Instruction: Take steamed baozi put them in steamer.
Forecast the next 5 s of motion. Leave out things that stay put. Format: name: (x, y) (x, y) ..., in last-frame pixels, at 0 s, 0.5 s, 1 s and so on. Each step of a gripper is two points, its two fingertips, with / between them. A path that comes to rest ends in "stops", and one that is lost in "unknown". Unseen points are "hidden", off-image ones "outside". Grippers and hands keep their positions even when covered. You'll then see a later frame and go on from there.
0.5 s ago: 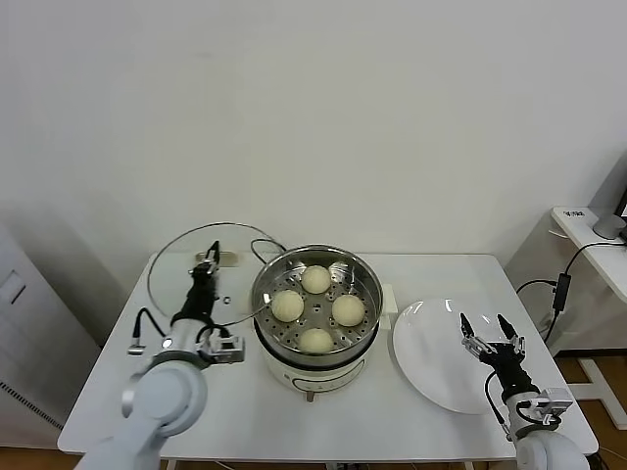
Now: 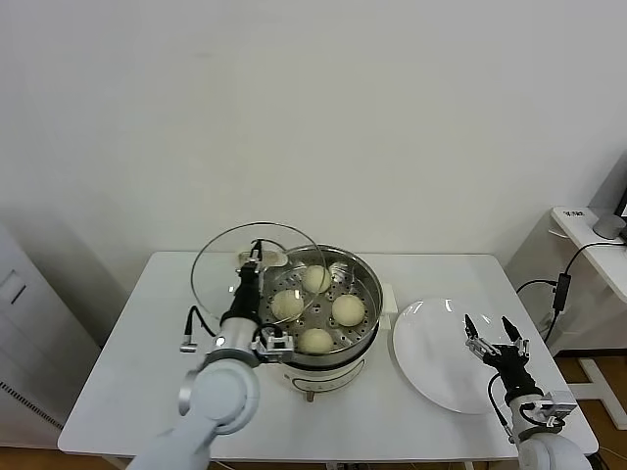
glass lid with white handle: (259, 274) (285, 283) (311, 292) (316, 295) stops
robot's left gripper: (253, 237)/(254, 239) (287, 242)/(288, 244) (312, 252)/(312, 254) (319, 260)/(319, 262) (320, 263)/(320, 265) (318, 262)/(319, 269) (305, 262)/(314, 290) (232, 217)/(271, 247) (143, 272)/(185, 279) (143, 314)/(183, 315) (155, 331)/(194, 331)
robot's right gripper: (499, 322)/(464, 319) (498, 323)/(463, 320) (498, 325)/(464, 321) (497, 327)/(463, 323) (501, 328)/(466, 324) (502, 328)/(467, 324) (503, 329)/(468, 325) (502, 327)/(467, 323) (503, 329)/(467, 327) (501, 334)/(465, 333) (501, 338)/(464, 338)

